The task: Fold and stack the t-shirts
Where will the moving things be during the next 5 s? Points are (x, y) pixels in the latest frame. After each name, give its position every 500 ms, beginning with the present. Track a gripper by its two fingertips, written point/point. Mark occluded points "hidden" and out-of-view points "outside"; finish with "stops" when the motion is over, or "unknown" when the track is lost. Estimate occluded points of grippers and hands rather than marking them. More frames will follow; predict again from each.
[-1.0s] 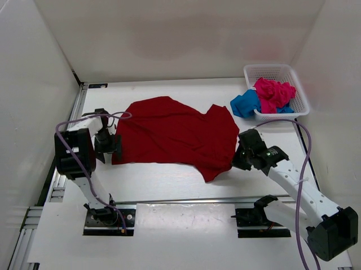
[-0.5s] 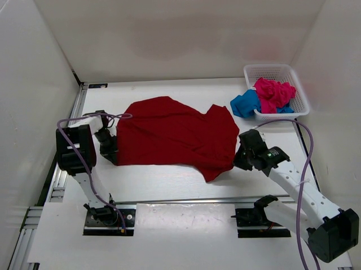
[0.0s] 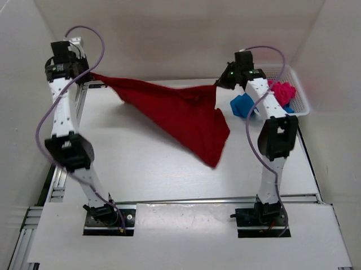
dark red t-shirt: (178, 114) (168, 106) (171, 147) (171, 149) (171, 138) (171, 135) stops
robot's left gripper: (91, 78)/(91, 78) (95, 122)/(95, 122) (101, 181)/(101, 181) (99, 192)/(99, 192) (97, 168)/(97, 168) (102, 163)/(102, 163) (104, 157)/(104, 157) (93, 145)/(106, 143) (87, 156)/(102, 152) (98, 170)/(113, 166) (107, 168)/(107, 168)
robot's right gripper: (217, 84)/(217, 84) (227, 109)/(227, 109) (228, 184)/(228, 184) (229, 187)/(229, 187) (223, 145)/(223, 145) (221, 134)/(221, 134) (223, 131)/(223, 131) (220, 124)/(226, 126) (227, 136)/(242, 141) (225, 162)/(241, 168) (233, 164)/(233, 164)

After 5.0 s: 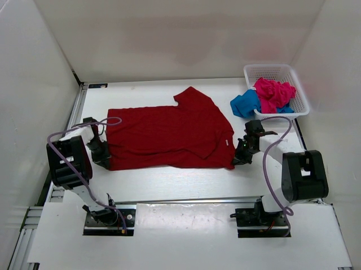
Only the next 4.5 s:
dark red t-shirt: (171, 134) (170, 146) (170, 152) stops
robot's left gripper: (108, 168)/(108, 168) (91, 182)/(97, 181) (105, 134)/(117, 137) (205, 176)/(210, 187) (206, 176)/(209, 184) (204, 180)/(204, 180) (198, 162)/(198, 162) (191, 154)/(191, 154) (187, 154)/(188, 155) (186, 153)/(188, 155)
robot's right gripper: (232, 164)/(232, 164) (234, 185)/(234, 185) (232, 188)/(232, 188) (234, 187)/(234, 187) (235, 186)/(235, 186) (235, 186)/(235, 186) (235, 186)/(235, 186) (235, 186)/(235, 186) (236, 164)/(243, 168) (223, 146)/(230, 149)

